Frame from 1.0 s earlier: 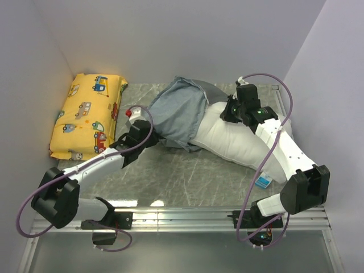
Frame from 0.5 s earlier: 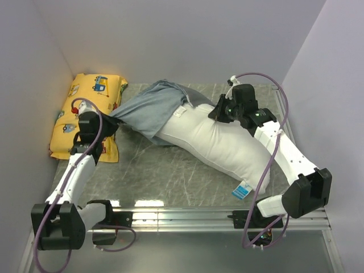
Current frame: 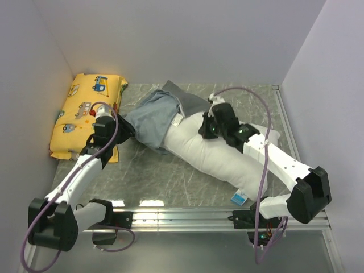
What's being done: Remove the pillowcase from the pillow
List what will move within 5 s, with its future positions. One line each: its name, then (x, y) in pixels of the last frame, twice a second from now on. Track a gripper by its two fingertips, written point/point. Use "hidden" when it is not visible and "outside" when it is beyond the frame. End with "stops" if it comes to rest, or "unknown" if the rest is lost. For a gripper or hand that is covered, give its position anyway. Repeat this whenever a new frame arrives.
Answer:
white pillow: (214, 147) (214, 153) (214, 152) (211, 138) (219, 138) (217, 136) (221, 135) (222, 135) (223, 133) (238, 135) (232, 124)
blue-grey pillowcase: (162, 115) (159, 121) (155, 119) (144, 125) (148, 128) (147, 128) (148, 123) (151, 122) (161, 116) (159, 129) (166, 129)
robot's left gripper: (127, 131)/(134, 126) (146, 109)/(164, 108) (161, 100)/(161, 100) (138, 100)/(138, 100) (146, 108)/(146, 108) (148, 110)/(148, 110) (137, 104)/(152, 99) (149, 134)/(164, 131) (142, 128)/(142, 128) (134, 136)/(134, 136) (138, 138)/(138, 138)
robot's right gripper: (200, 132)/(200, 132) (190, 144)/(190, 144) (191, 143)/(191, 143) (202, 139)/(202, 139) (206, 135)/(216, 135) (168, 142)/(184, 134) (181, 133)/(181, 133) (180, 131)/(180, 131) (195, 122)/(195, 122) (218, 120)/(218, 120) (229, 107)/(229, 107)

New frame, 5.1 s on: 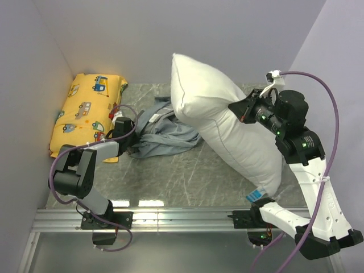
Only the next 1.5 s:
white pillow: (230, 122) (228, 126) (226, 130) (225, 130)
blue-grey pillowcase: (167, 130) (166, 132) (164, 135) (163, 136)
robot's left gripper: (139, 138)/(139, 138) (153, 143)/(153, 143) (143, 137)/(146, 136) (135, 129)/(143, 128)
robot's right gripper: (230, 104)/(230, 104) (212, 97)/(212, 97) (192, 121)/(198, 122) (209, 117)/(225, 116)

